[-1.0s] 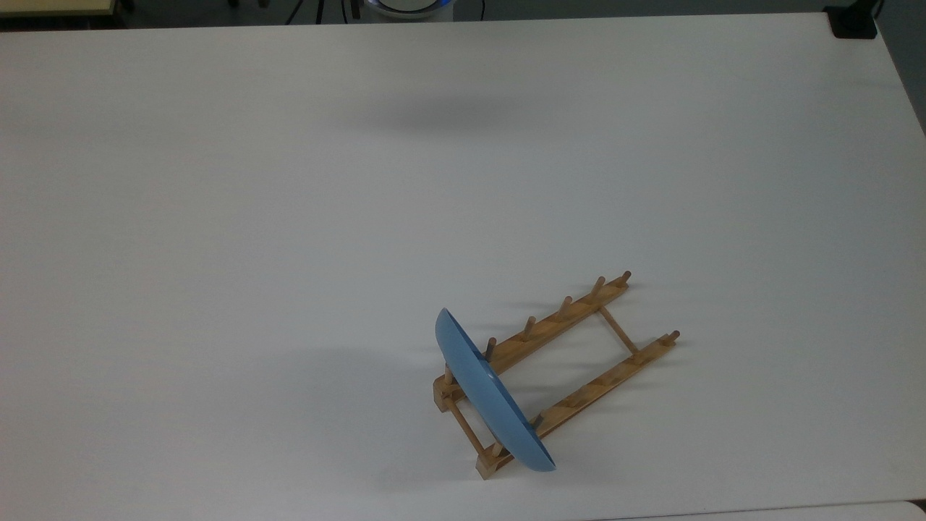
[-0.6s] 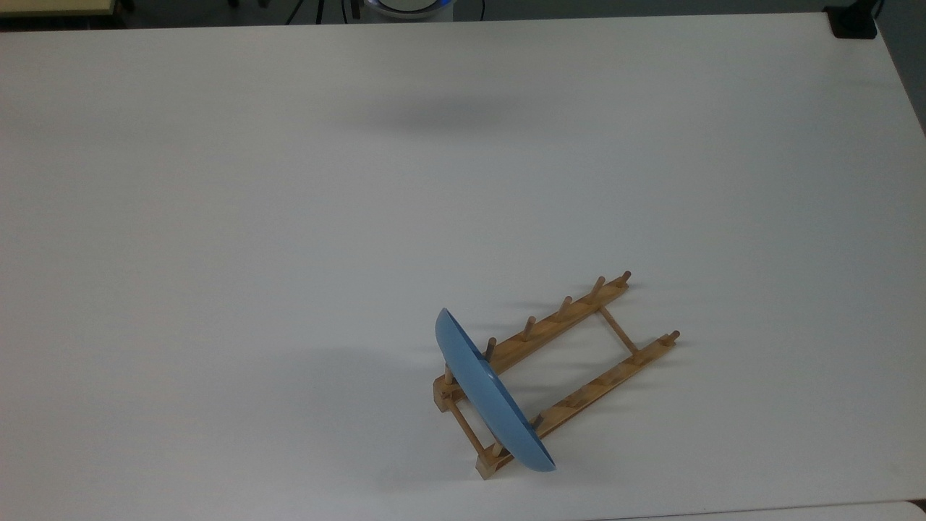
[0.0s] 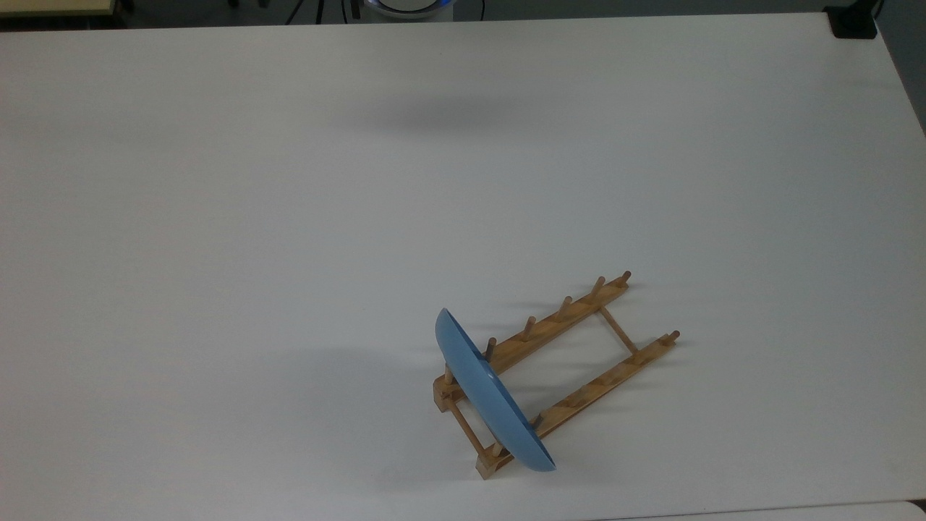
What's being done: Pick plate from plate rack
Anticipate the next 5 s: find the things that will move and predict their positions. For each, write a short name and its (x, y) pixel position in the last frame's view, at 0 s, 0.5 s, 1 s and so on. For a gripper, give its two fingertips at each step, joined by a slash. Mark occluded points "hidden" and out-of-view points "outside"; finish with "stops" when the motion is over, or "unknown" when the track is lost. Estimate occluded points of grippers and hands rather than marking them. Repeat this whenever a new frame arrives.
gripper: (270, 4)/(355, 15) (270, 4)/(355, 15) (270, 7)/(356, 15) (267, 35)/(353, 30) (253, 96)/(346, 100) (316, 196)/(407, 206) (360, 259)/(449, 275) (393, 307)/(483, 327) (418, 336)/(496, 352) (449, 346)/(497, 355) (451, 356)/(478, 361)

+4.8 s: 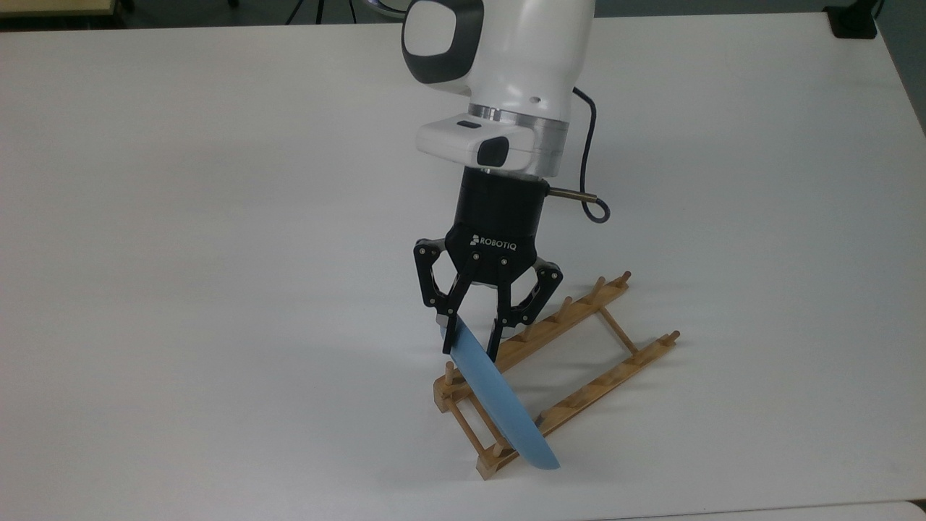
blue plate: (499, 391) (512, 410) (525, 416) (488, 386) (449, 329) (440, 164) (396, 85) (392, 118) (392, 163) (396, 189) (396, 192)
wooden plate rack: (556, 373) (563, 374) (574, 374) stops
gripper: (447, 352)/(487, 360) (454, 358)/(472, 361) (451, 357)/(461, 359) (420, 319)/(428, 321) (377, 260)/(384, 263) (366, 129)/(373, 130) (324, 82)/(331, 81) (326, 125)/(331, 123) (331, 172)/(336, 171) (331, 202)/(339, 200) (298, 198)/(353, 188)

